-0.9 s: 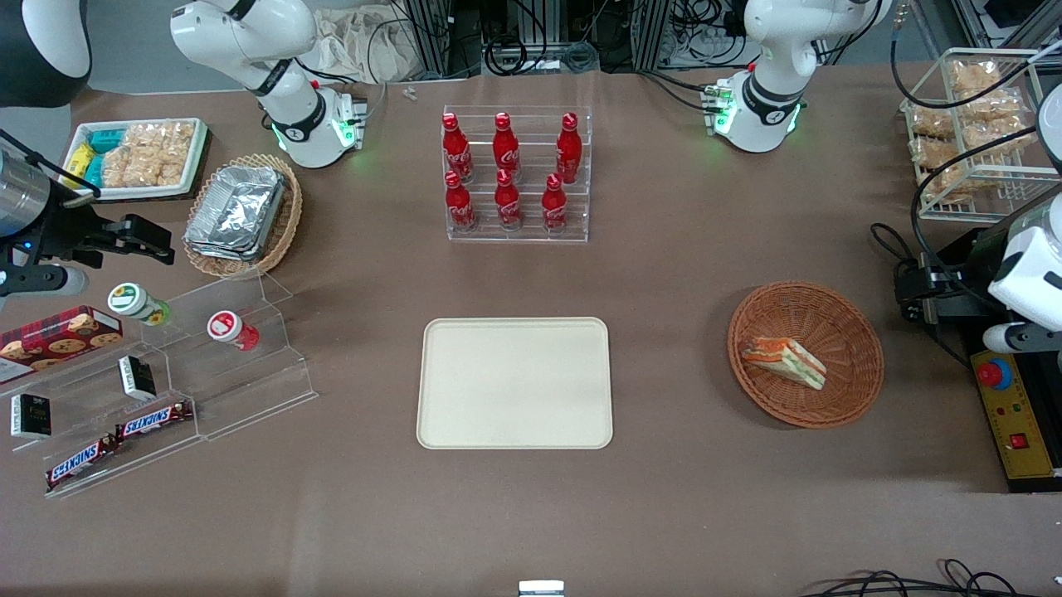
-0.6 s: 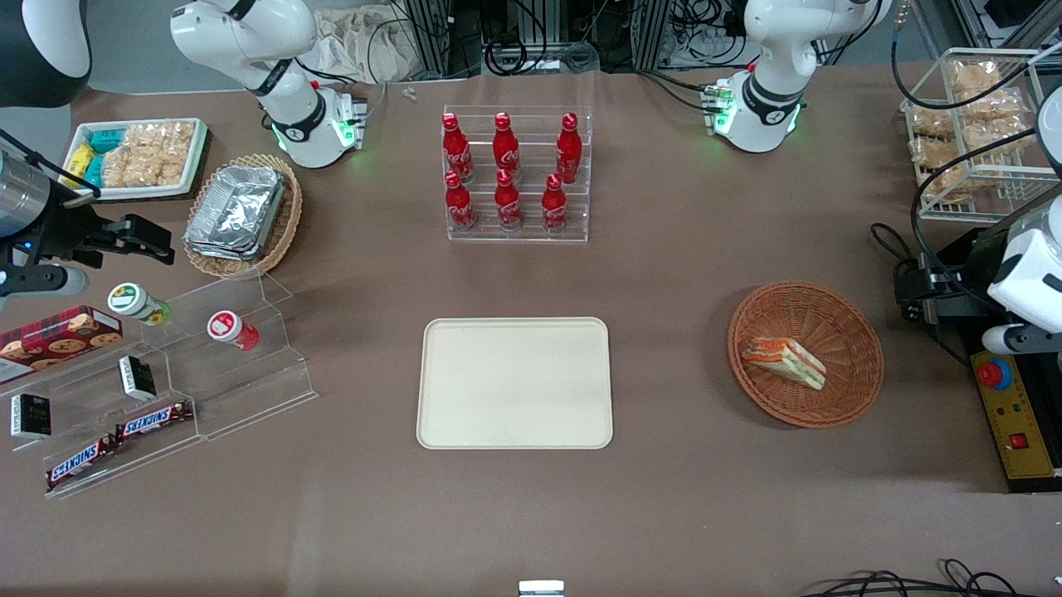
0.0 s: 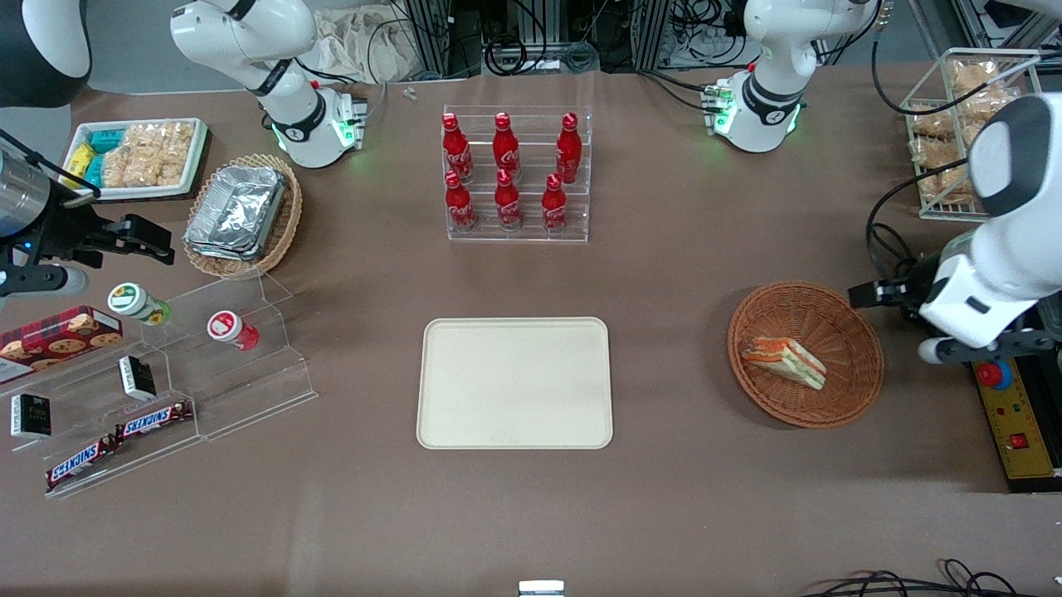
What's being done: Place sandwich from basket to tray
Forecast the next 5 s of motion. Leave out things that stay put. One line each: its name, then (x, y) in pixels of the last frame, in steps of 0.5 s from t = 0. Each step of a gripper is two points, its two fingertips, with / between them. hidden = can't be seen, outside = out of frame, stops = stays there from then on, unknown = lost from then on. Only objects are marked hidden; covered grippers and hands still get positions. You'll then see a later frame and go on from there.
wrapped triangular sandwich: (787, 360) (787, 360) (787, 360) (787, 360) (787, 360) (791, 354) (829, 323) (800, 304) (719, 324) (629, 356) (585, 368)
gripper: (855, 314)/(915, 307) (812, 349)/(857, 324) (805, 378)/(829, 339) (795, 382)/(813, 344) (786, 378)/(803, 341) (793, 365)/(800, 350) (839, 336)/(843, 326) (820, 294)/(828, 289) (683, 312)/(693, 310) (599, 346)/(607, 346) (578, 361)/(586, 362)

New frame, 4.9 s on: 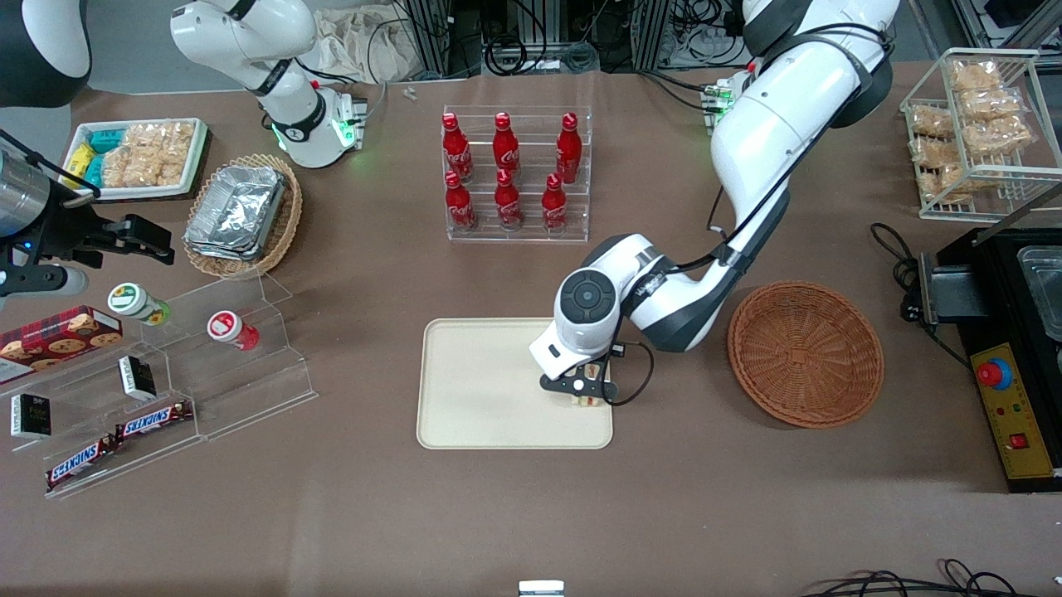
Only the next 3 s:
gripper: (580, 360)/(588, 361) (571, 361)/(598, 364) (590, 351)/(643, 351) (714, 318)/(779, 312) (793, 301)/(860, 287) (835, 295)/(904, 282) (899, 279)/(972, 270)

